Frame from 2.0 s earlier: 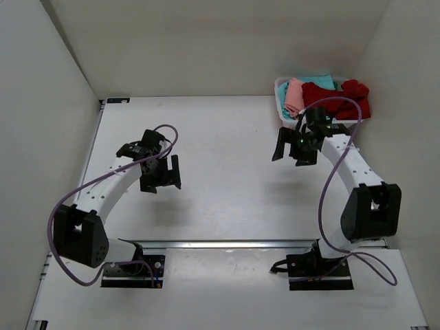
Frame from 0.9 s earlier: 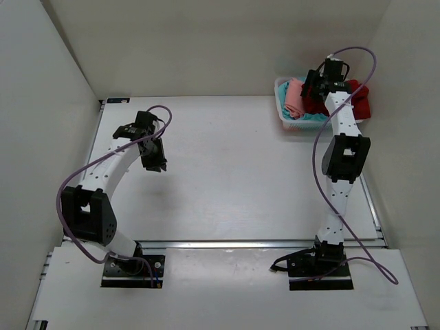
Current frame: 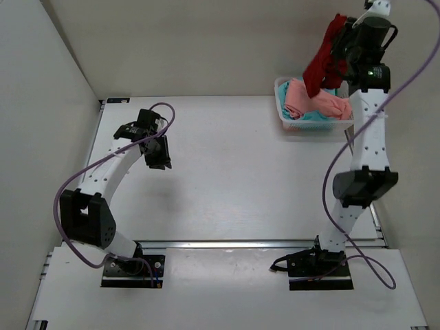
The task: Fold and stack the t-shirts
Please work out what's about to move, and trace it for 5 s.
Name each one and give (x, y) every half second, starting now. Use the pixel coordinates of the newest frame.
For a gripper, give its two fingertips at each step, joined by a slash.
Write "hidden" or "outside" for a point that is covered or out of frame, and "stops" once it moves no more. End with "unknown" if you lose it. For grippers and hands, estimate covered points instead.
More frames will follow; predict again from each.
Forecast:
red t-shirt: (329, 58) (245, 131) (217, 184) (215, 189) (215, 189) (214, 187) (220, 138) (228, 123) (200, 143) (206, 152) (206, 153)
robot's left gripper: (166, 167)/(171, 166) (156, 157)/(174, 152) (173, 189)/(188, 184) (168, 225)/(183, 219) (177, 220)/(190, 214) (182, 213)/(182, 213) (140, 85)/(140, 85) (80, 68)/(80, 68) (103, 82)/(103, 82) (110, 120)/(117, 116) (131, 198)/(141, 192)
robot's right gripper: (333, 40)/(339, 42) (257, 89)/(267, 88) (259, 144)/(266, 146) (242, 198)/(255, 199) (235, 209)/(247, 210) (239, 206)/(241, 206) (290, 98)/(292, 99) (325, 86)/(328, 86) (289, 87)/(291, 87) (268, 103)/(281, 104) (278, 169)/(292, 170)

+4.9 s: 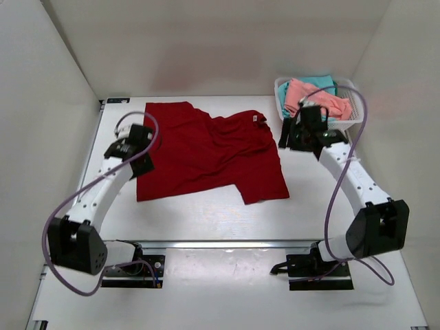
red t-shirt: (206, 153) (206, 153) (207, 152) (207, 152) (206, 142) (215, 122) (228, 125) (216, 170) (204, 119) (199, 103) (213, 120)
robot's left gripper: (136, 174)/(146, 170) (134, 207)/(146, 200) (135, 203)/(148, 194) (145, 192)/(145, 192) (146, 190)/(146, 190) (108, 67)/(108, 67) (96, 75)/(96, 75) (140, 105)/(140, 105) (141, 60)/(141, 60) (131, 104)/(131, 104) (111, 71)/(111, 71)
robot's right gripper: (280, 144)/(295, 146) (279, 183)/(296, 185) (277, 186)/(296, 188) (276, 193)/(297, 194) (276, 186)/(278, 186) (290, 67)/(292, 67) (337, 54)/(340, 54) (277, 61)/(279, 61) (260, 55)/(262, 55) (271, 79)/(273, 79) (298, 37)/(301, 36)

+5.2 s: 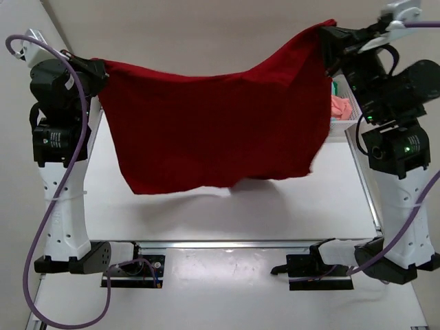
red t-shirt: (223, 122) (215, 161) (220, 82) (207, 119) (210, 138) (214, 126) (211, 64) (216, 105) (212, 152) (207, 143) (202, 122)
robot's left gripper: (102, 60)/(102, 60) (142, 118)/(142, 118) (112, 61)/(112, 61) (148, 169)/(148, 169) (138, 169)/(138, 169) (149, 132)/(149, 132) (95, 32)/(95, 32) (98, 46)/(98, 46) (133, 88)/(133, 88) (135, 64)/(135, 64) (113, 88)/(113, 88)
robot's right gripper: (315, 26)/(318, 25) (262, 78)/(264, 78) (304, 23)/(306, 23) (268, 144)/(270, 144) (270, 147)/(272, 147) (258, 93)/(259, 93) (315, 16)/(318, 15) (326, 17)/(329, 15) (280, 49)/(282, 49) (280, 29)/(282, 29) (296, 55)/(298, 54)

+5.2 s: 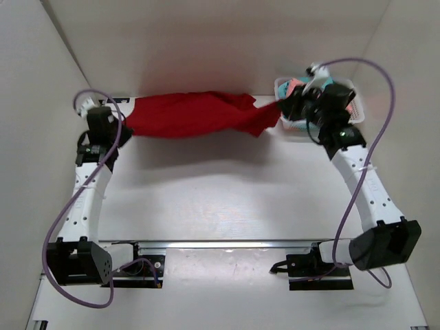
red t-shirt: (201, 114) (210, 154) (210, 166) (209, 162) (210, 155) (209, 154) (208, 153) (208, 153) (209, 153) (213, 161) (215, 170)
robot's left gripper: (128, 128)/(128, 128) (135, 187)/(135, 187) (136, 210)/(136, 210) (138, 199)/(138, 199) (139, 185)/(139, 185) (138, 186)/(138, 186) (136, 180)/(136, 180) (133, 181)/(138, 172) (144, 193)/(146, 189) (148, 194)/(150, 192) (146, 223)/(148, 221)
robot's right gripper: (278, 103)/(279, 102) (284, 178)/(286, 178) (278, 203)/(280, 203) (269, 170)/(271, 170) (269, 157)/(271, 157) (266, 144)/(268, 144) (266, 137)/(268, 138) (263, 136)/(272, 138) (266, 153)/(271, 153) (272, 183)/(275, 184) (280, 215)/(282, 215)

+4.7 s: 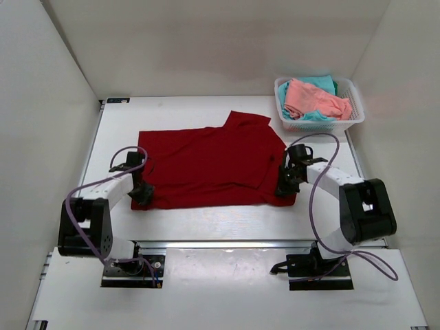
red t-shirt: (215, 166) (216, 172) (216, 179) (217, 185) stops
robot's left gripper: (148, 202)/(149, 201) (146, 214)/(150, 209) (137, 172)/(141, 167) (134, 144)/(139, 139) (140, 152)/(144, 149) (144, 150)/(144, 150) stops
robot's right gripper: (275, 195)/(277, 195) (277, 199)/(283, 201) (275, 157)/(281, 158) (272, 139)/(279, 140) (274, 140)/(283, 142) (272, 138)/(282, 140) (268, 140)/(277, 142) (263, 141)/(272, 142) (265, 141)/(267, 141) (271, 135)/(272, 135) (272, 131)/(274, 131)

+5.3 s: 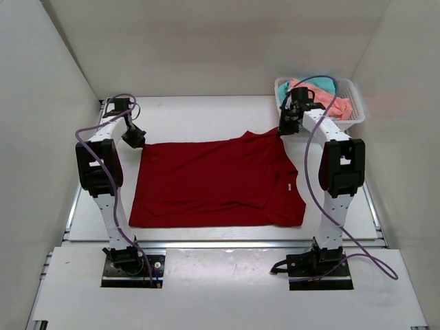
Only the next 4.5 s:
red t-shirt: (217, 182) (217, 184) (217, 192) (217, 197) stops
robot's left gripper: (143, 146)/(143, 146) (139, 150)/(139, 150) (137, 159)/(137, 159) (135, 175)/(135, 175) (134, 180)/(134, 180) (133, 184)/(133, 184) (128, 189)/(133, 184) (149, 177)/(155, 172) (161, 177)/(167, 174) (161, 185)/(168, 183)
robot's right gripper: (278, 133)/(280, 134) (279, 138)/(280, 138) (279, 155)/(280, 155) (282, 170)/(284, 170) (283, 179)/(285, 179) (285, 186)/(286, 186) (288, 194)/(293, 194) (282, 183)/(288, 184) (270, 180)/(276, 180) (264, 185)/(272, 185)

